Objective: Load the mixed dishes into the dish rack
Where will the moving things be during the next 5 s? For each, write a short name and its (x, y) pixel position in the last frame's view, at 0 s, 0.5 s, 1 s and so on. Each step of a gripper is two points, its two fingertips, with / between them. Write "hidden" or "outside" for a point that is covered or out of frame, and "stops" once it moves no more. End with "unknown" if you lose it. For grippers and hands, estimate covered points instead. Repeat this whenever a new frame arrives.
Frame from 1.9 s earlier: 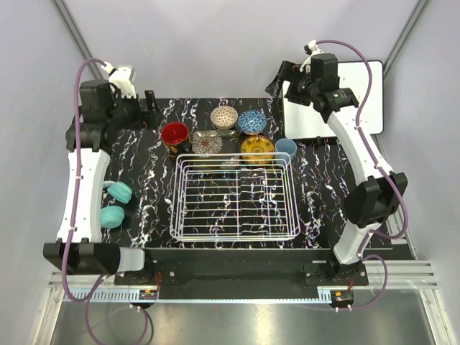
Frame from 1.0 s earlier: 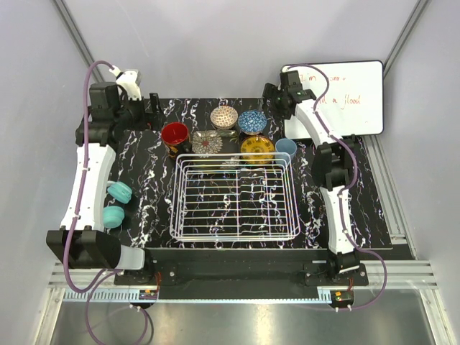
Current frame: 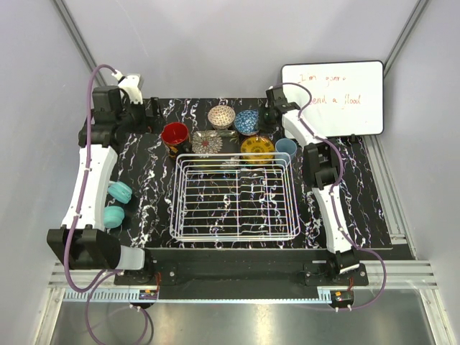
blue patterned bowl: (249, 122) (249, 121) (249, 109) (262, 122) (274, 157) (269, 175) (274, 182) stops
robot's left gripper: (139, 120)/(165, 121) (142, 129)/(166, 131) (143, 136)/(167, 139) (145, 136)/(168, 139) (145, 136)/(168, 139) (145, 139)/(168, 141) (146, 139)/(169, 142) (147, 142)/(170, 144) (148, 143)/(171, 146) (149, 160)/(171, 164) (147, 165)/(169, 170)
robot's right gripper: (254, 131)/(259, 132) (259, 131)/(259, 131) (259, 106)/(260, 106) (274, 127)/(275, 127) (286, 153)/(287, 153) (287, 169)/(287, 169) (294, 177)/(295, 177) (282, 182)/(286, 180) (258, 180)/(278, 171) (256, 95)/(284, 97) (234, 101)/(255, 105)

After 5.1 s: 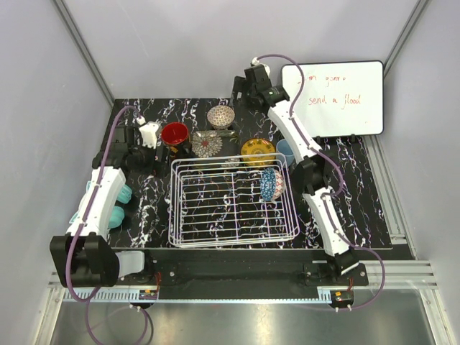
brown patterned bowl: (221, 117) (221, 117) (221, 117) (223, 116) (228, 116) (232, 117) (233, 117) (232, 117) (233, 118) (235, 117) (247, 101)
robot's right gripper: (232, 103)/(253, 107) (232, 114)/(249, 121) (230, 118)/(246, 124) (232, 122)/(241, 126) (238, 121)/(239, 121) (246, 119)/(249, 120) (243, 117)/(251, 120) (244, 117)/(247, 118) (241, 124)/(247, 126) (244, 123)/(245, 124) (259, 104)/(260, 104)

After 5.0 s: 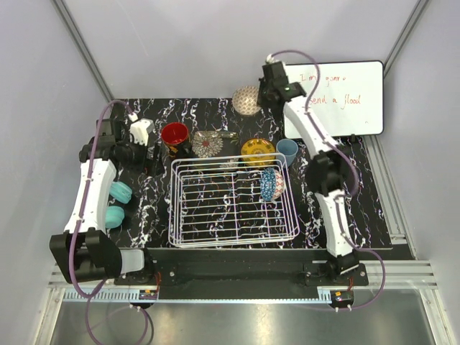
brown patterned bowl: (247, 101) (254, 137) (253, 170) (260, 181) (262, 146) (264, 110) (275, 92) (292, 116) (292, 150) (274, 173) (252, 193)
robot's left gripper: (144, 165)/(165, 171) (146, 162)/(166, 168) (149, 164)/(168, 171) (149, 164)/(168, 170) (149, 164)/(169, 170) (144, 148)/(164, 156) (141, 149)/(161, 157) (142, 150)/(162, 157) (147, 153)/(165, 158) (147, 156)/(166, 161) (149, 157)/(167, 162)
robot's right gripper: (260, 104)/(260, 104) (274, 128)/(275, 128) (271, 165)/(272, 165) (282, 165)/(282, 165) (281, 143)/(282, 143) (303, 100)/(303, 99) (285, 85)/(286, 85) (313, 106)/(313, 106) (318, 140)/(318, 139) (300, 160)/(301, 159) (268, 183)/(268, 183)

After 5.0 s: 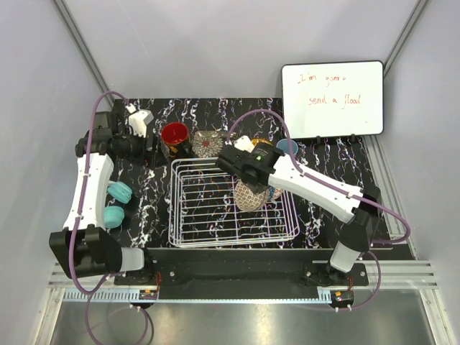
brown patterned bowl: (251, 194) (247, 213) (242, 195) (237, 182) (233, 180) (232, 180) (231, 173) (229, 170) hidden (267, 164) (259, 156)
robot's left gripper: (149, 157)/(167, 162) (172, 160)/(187, 169) (199, 166)/(207, 174) (215, 169)/(222, 181) (206, 173)/(209, 201) (224, 168)/(222, 196) (236, 187)/(235, 190) (235, 188)/(235, 193) (243, 183)/(244, 188) (276, 165)/(277, 168) (279, 159)/(280, 160)
robot's right gripper: (267, 184)/(268, 184) (262, 202)/(263, 202) (259, 186)/(259, 185) (252, 175)/(253, 175) (248, 173)/(248, 172) (245, 177)/(246, 177) (244, 168)/(244, 168) (242, 170)/(247, 168) (245, 161)/(273, 151) (276, 138)/(307, 142) (280, 128)/(311, 133)

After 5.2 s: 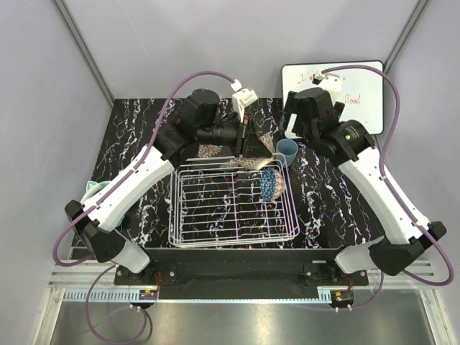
blue patterned bowl: (272, 185) (272, 185) (272, 185) (272, 185) (272, 185) (272, 185) hidden hidden hidden hidden (274, 171)
brown patterned bowl: (256, 152) (264, 145) (285, 170) (290, 183) (289, 195) (286, 195) (277, 201) (280, 208) (282, 206) stops
robot's left gripper: (270, 152)/(272, 153) (280, 141)/(281, 141) (310, 162)/(312, 160) (301, 169)/(304, 167) (302, 184)/(304, 184) (298, 184)/(300, 183) (287, 191)/(290, 189) (291, 198)/(294, 197) (286, 199)/(307, 188) (293, 189)/(314, 180) (287, 184)/(306, 172)
robot's right gripper: (286, 119)/(316, 125) (313, 102)/(340, 114) (318, 121)/(344, 134) (314, 130)/(341, 141) (310, 136)/(337, 146) (309, 142)/(335, 151) (307, 144)/(333, 153) (309, 147)/(335, 155) (309, 151)/(335, 158) stops

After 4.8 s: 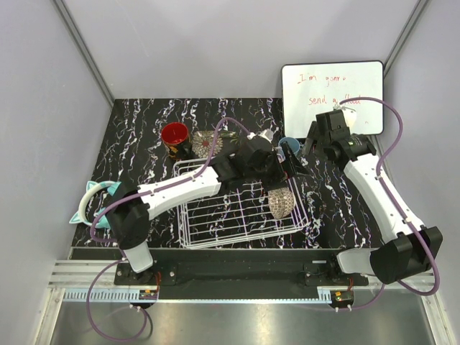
robot's left gripper: (288, 184)/(308, 173) (268, 160)/(286, 150) (180, 153)/(201, 147) (172, 169)/(194, 167) (165, 183)/(188, 183) (167, 185)/(189, 185) (163, 160)/(185, 158) (149, 120)/(173, 118) (150, 125)/(172, 121) (153, 128)/(173, 124) (148, 134)/(169, 129)
robot's right gripper: (310, 151)/(337, 159) (304, 163)/(330, 169) (291, 176)/(313, 179) (295, 192)/(305, 193) (295, 197)/(296, 197) (292, 200)/(297, 201) (285, 173)/(311, 174) (240, 100)/(260, 104) (242, 120)/(256, 125) (235, 127)/(247, 132) (229, 135)/(238, 138)

